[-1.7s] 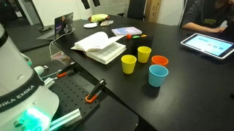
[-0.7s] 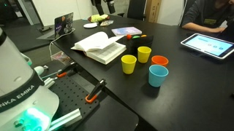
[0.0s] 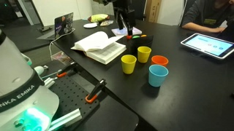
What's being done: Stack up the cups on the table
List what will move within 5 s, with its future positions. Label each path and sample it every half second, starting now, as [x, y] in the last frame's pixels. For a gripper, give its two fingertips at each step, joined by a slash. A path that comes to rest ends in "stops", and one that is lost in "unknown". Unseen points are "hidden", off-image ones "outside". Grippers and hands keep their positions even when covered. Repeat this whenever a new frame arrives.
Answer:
yellow cup: [144, 55] [144, 55] [144, 55] [144, 55] [144, 55] [144, 55] [145, 54] [150, 49] [155, 45] [170, 42] [169, 42]
gripper: [130, 34]/[121, 29] [135, 47]/[128, 40] [138, 50]/[131, 43] [139, 49]/[128, 44] [143, 50]/[130, 46] [146, 51]/[133, 48] [143, 52]/[136, 51] [142, 51]/[141, 51] [149, 41]/[149, 41] [164, 39]/[163, 39] [162, 38]/[161, 38]

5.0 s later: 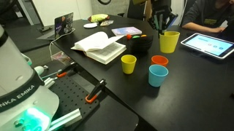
yellow cup: [169, 42] [165, 46] [161, 50] [159, 55] [158, 61] stops
gripper: [162, 38]/[161, 38] [157, 42]/[156, 42] [155, 46]/[154, 46] [153, 47]/[152, 47] [154, 48]/[152, 47] [161, 47]/[149, 45] [159, 42]/[144, 40] [143, 44]/[131, 40] [130, 51]/[119, 47] [125, 54]/[115, 49] [126, 57]/[115, 51]

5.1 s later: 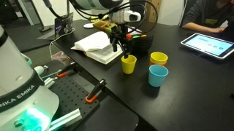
yellow cup: [129, 64] [129, 64] [131, 64] [137, 62] [146, 54] [150, 47] [153, 42] [158, 40] [160, 43] [162, 47] [162, 53]
gripper: [126, 58]/[116, 52] [126, 60]/[117, 56] [125, 60]/[123, 59] [133, 57]/[132, 57] [142, 49]/[142, 49] [145, 41]/[144, 40] [149, 36]/[148, 36] [156, 34]/[155, 33] [157, 36]/[157, 36] [157, 41]/[156, 41] [159, 43]/[158, 43]

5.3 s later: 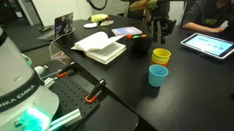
blue cup: [158, 76] [158, 76] [158, 76] [158, 76] [158, 76] [158, 76] [158, 76] [157, 76] [158, 76] [161, 75] [170, 58]
gripper: [163, 44]/[156, 42] [164, 37]/[150, 34] [153, 39]/[138, 34] [147, 53]/[131, 47] [149, 59]/[132, 53] [153, 64]/[136, 58] [154, 68]/[137, 61] [151, 72]/[138, 67] [147, 72]/[143, 71] [150, 74]/[149, 73] [163, 51]/[161, 51]

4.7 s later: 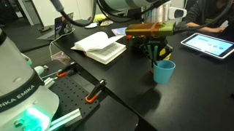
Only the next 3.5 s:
blue cup: [163, 72] [176, 47] [178, 36] [173, 35] [168, 37] [164, 44] [162, 55] [162, 55]
gripper: [155, 67]/[154, 66] [168, 41]/[167, 42] [170, 32]/[169, 32] [165, 32]/[164, 32] [161, 34]/[160, 34] [157, 40]/[156, 40] [159, 41]/[153, 41] [165, 37]/[149, 36]

